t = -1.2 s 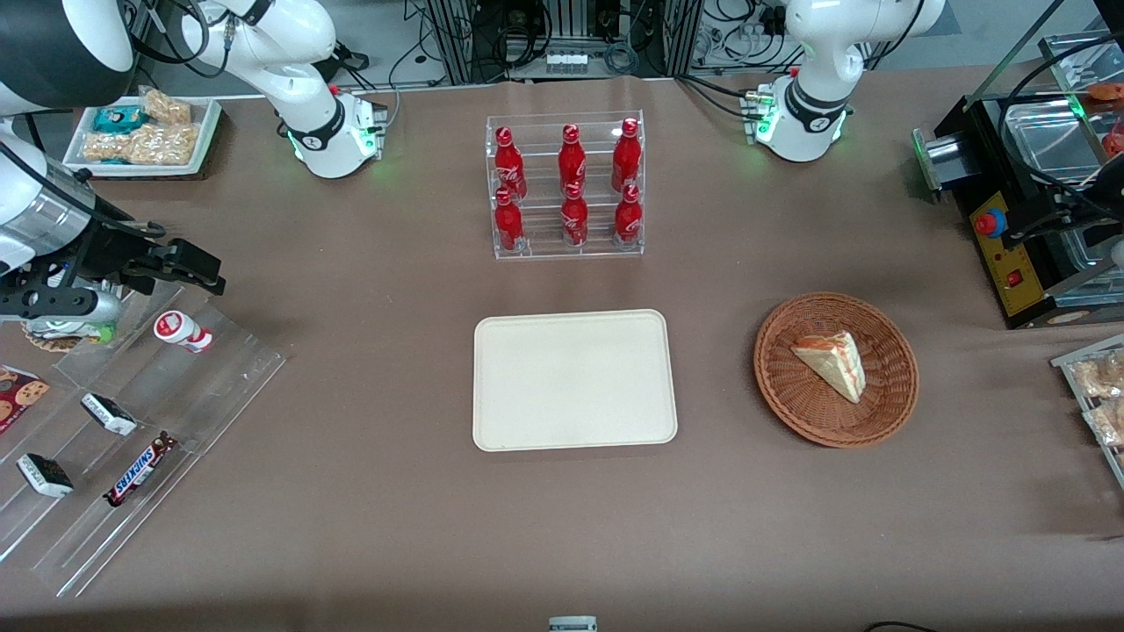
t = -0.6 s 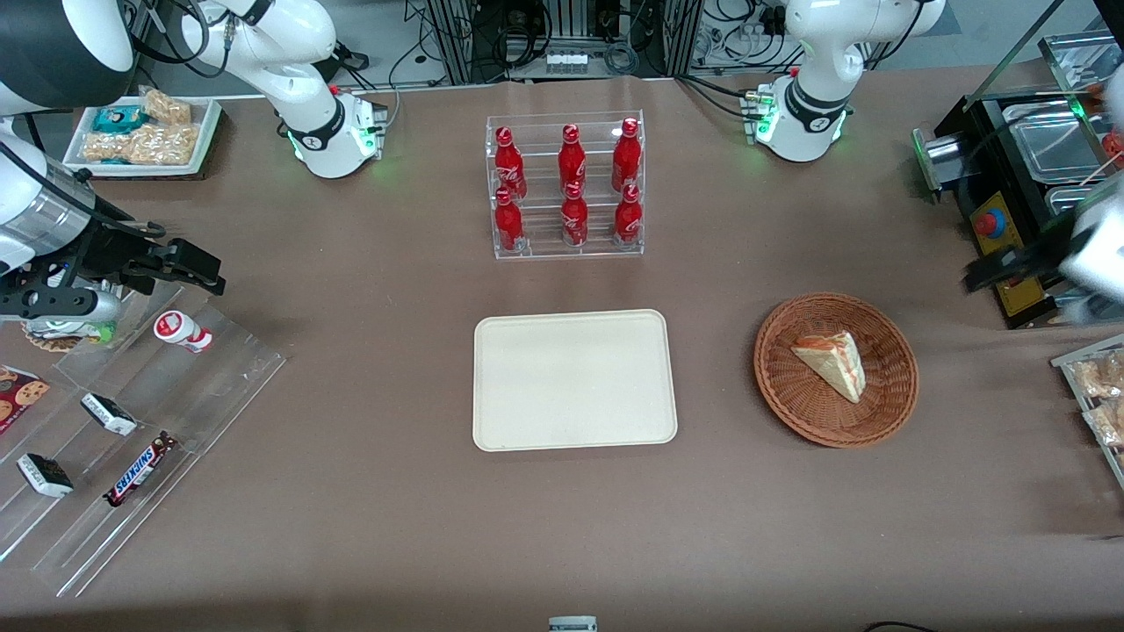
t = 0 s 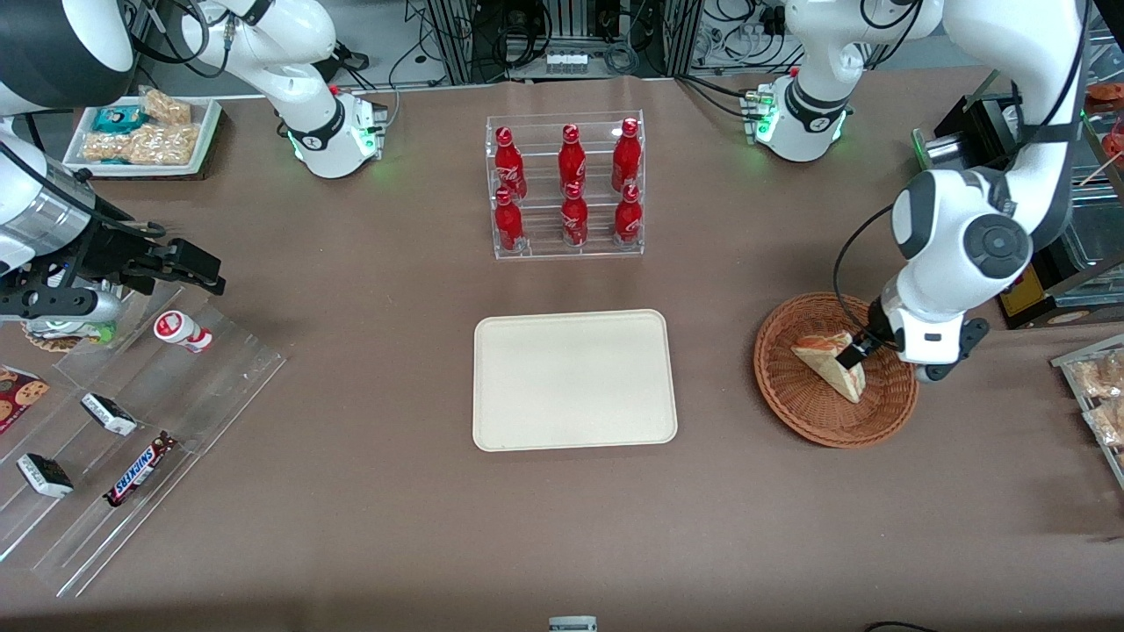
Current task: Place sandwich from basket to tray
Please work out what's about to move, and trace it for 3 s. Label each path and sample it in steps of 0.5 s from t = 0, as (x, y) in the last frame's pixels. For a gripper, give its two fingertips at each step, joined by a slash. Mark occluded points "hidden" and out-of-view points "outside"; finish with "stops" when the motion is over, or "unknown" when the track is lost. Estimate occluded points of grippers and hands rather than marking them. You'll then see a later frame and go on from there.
triangular sandwich: (834, 363) (825, 361) (815, 358) (675, 373) (605, 380) (589, 380) (573, 381)
right gripper: (841, 363)/(854, 351) (823, 359)/(837, 347) (810, 355)/(825, 342) (663, 363)/(688, 358) (626, 363)/(648, 356) (669, 356)/(681, 340) (713, 349)/(715, 325)

